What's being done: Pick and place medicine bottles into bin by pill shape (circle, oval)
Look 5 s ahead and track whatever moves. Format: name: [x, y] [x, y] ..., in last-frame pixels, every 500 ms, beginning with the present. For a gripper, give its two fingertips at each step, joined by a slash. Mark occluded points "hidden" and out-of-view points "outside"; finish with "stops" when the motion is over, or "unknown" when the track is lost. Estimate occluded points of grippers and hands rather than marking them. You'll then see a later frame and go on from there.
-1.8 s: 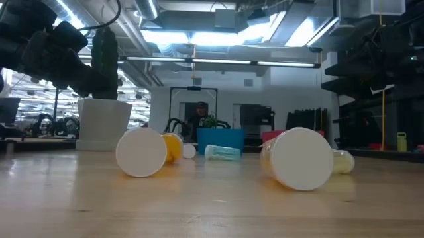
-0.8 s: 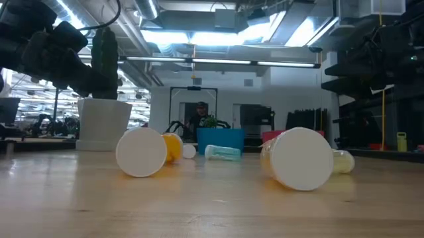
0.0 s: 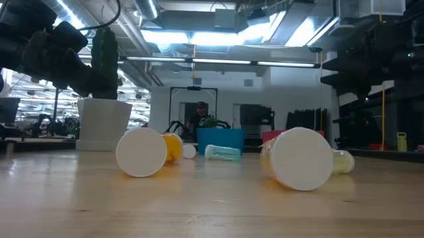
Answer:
robot's left gripper: [116, 89]/[110, 84] [116, 89]/[110, 84] [116, 89]/[111, 85] [117, 88]/[111, 86] [121, 90]/[119, 87] [122, 89]/[122, 87] [126, 66]/[124, 59] [137, 28]/[129, 16] [140, 65]/[130, 54] [116, 74]/[110, 70] [102, 88]/[99, 85]
robot's right gripper: [322, 68]/[321, 81] [321, 71]/[321, 83] [321, 79]/[322, 91] [321, 79]/[321, 93] [321, 56]/[318, 71] [326, 36]/[318, 57] outside/[330, 2] outside/[323, 14] [330, 5]/[316, 29] [329, 10]/[316, 34] [329, 10]/[316, 34]

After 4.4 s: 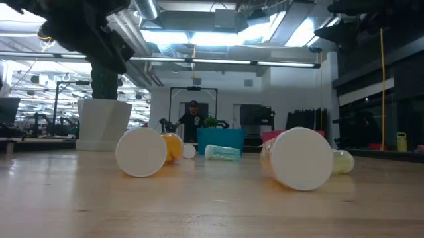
orange pill bottle with white cap: [143, 152] [143, 152] [153, 152] [178, 152] [178, 151] [163, 151] [164, 151] [180, 150] [195, 149] [195, 147] [192, 147]
robot's left gripper: [122, 71]/[112, 64] [114, 78]/[112, 75] [98, 145]/[94, 144] [167, 147]/[167, 147] [184, 146]/[184, 146] [183, 140]/[183, 140] [141, 109]/[139, 107] [164, 133]/[162, 133] [207, 143]/[206, 144] [218, 134]/[218, 135] [191, 115]/[191, 116]

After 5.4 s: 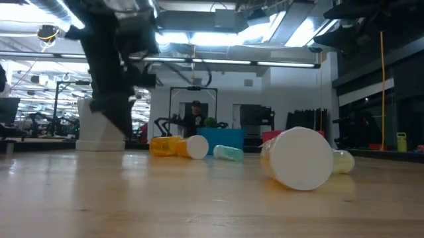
orange pill bottle with white cap: [193, 147] [208, 147] [238, 149] [238, 150] [238, 150] [237, 150] [223, 149] [214, 149] stops
orange pill bottle with white cap: [167, 146] [184, 147] [248, 147] [251, 147] [254, 147] [257, 147] [248, 148] [246, 148] stops
orange pill bottle with white cap: [297, 159] [297, 159] [297, 159] [303, 158] [310, 157] [316, 156] [297, 151] [286, 149] stops
teal pill bottle: [229, 153] [229, 153] [258, 155] [261, 155] [263, 155] [265, 155] [256, 155] [250, 154] stops
pale yellow pill bottle: [338, 161] [338, 161] [338, 161] hidden hidden hidden [349, 159] stops
robot's left gripper: [131, 136]/[131, 137] [172, 153]/[173, 154] [238, 144]/[239, 145] [218, 122]/[219, 122] [238, 121]/[238, 119] [311, 151]/[313, 149] [291, 137]/[292, 136] [277, 92]/[277, 91] [196, 59]/[196, 58] [145, 94]/[145, 94] [150, 103]/[149, 102]
robot's right gripper: [325, 17]/[315, 40] [325, 17]/[315, 40] [325, 17]/[315, 41] [330, 35]/[321, 57] [313, 47]/[315, 61] [314, 38]/[316, 52] [314, 39]/[316, 53] [320, 51]/[322, 64] [329, 67]/[330, 81] [310, 108]/[317, 116] [292, 124]/[302, 128]

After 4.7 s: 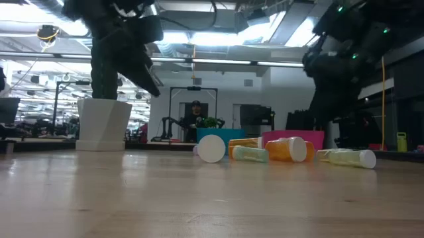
orange pill bottle with white cap: [298, 151] [298, 151] [299, 151] [299, 150] [294, 136] [287, 112] [287, 108] [293, 122] hidden hidden hidden
robot's left gripper: [157, 96]/[157, 95] [157, 99]/[157, 98] [147, 108]/[146, 107] [147, 107]/[147, 107] [147, 107]/[147, 107] [147, 107]/[147, 107] [147, 107]/[147, 107] [147, 107]/[147, 107] [159, 94]/[159, 94] [174, 96]/[175, 96] [185, 106]/[185, 106]
robot's right gripper: [307, 121]/[315, 128] [295, 131]/[304, 132] [294, 149]/[303, 147] [292, 151]/[301, 149] [297, 149]/[302, 147] [277, 99]/[282, 97] [288, 113]/[295, 113] [286, 122]/[296, 122] [281, 121]/[291, 123] [262, 97]/[268, 103] [253, 115]/[256, 119]

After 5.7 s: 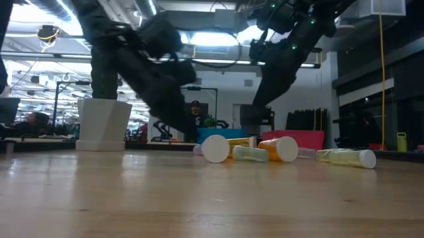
orange pill bottle with white cap: [215, 149] [232, 149] [249, 150] [250, 150] [250, 150] [253, 150] [255, 148] [267, 133] [279, 118] [289, 106] hidden
orange pill bottle with white cap: [278, 149] [280, 149] [281, 149] [282, 149] [282, 149] [286, 149] stops
teal pill bottle: [250, 154] [257, 154] [264, 155] [264, 155] [264, 155] [268, 155] stops
robot's left gripper: [197, 137]/[197, 137] [232, 145]/[232, 145] [209, 155]/[209, 155] [181, 115]/[181, 115] [153, 106]/[153, 106] stops
robot's right gripper: [255, 105]/[259, 108] [282, 111]/[280, 116] [274, 122]/[272, 127] [270, 119]/[269, 123] [244, 126]/[252, 128] [244, 153]/[254, 150] [250, 162]/[254, 157] [261, 127]/[263, 124] [270, 88]/[276, 87] [285, 113]/[293, 111] [282, 114]/[291, 113]

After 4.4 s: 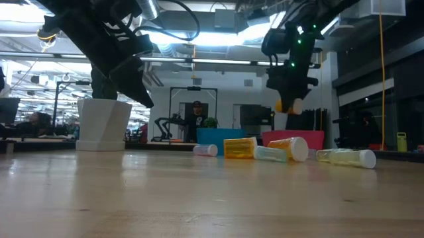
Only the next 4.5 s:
orange pill bottle with white cap: [288, 149] [288, 149] [288, 149] [288, 149] [288, 149] [289, 149] [293, 149] [279, 130] [272, 82] [283, 82]
robot's right gripper: [284, 112]/[292, 111] [282, 114]/[291, 113] [281, 113]/[290, 115] [289, 109]/[294, 111] [282, 109]/[288, 112] [285, 139]/[292, 141] [295, 153]/[302, 153] [281, 137]/[286, 137] [271, 83]/[277, 81] [282, 78]/[290, 78]

